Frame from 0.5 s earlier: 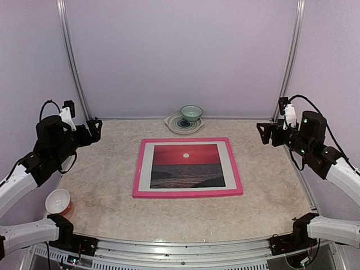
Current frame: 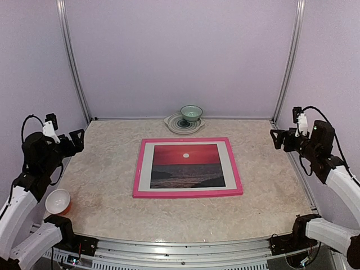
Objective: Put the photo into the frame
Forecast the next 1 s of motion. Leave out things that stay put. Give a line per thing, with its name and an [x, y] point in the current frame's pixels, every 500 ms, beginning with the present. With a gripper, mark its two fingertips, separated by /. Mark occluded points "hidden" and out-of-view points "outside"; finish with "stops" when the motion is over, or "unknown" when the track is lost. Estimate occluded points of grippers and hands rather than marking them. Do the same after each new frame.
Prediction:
robot's left gripper: [64, 136]/[83, 131] [58, 142]/[77, 138] [57, 142]/[76, 138]
robot's right gripper: [272, 131]/[290, 129] [279, 145]/[298, 142] [281, 144]/[301, 141]

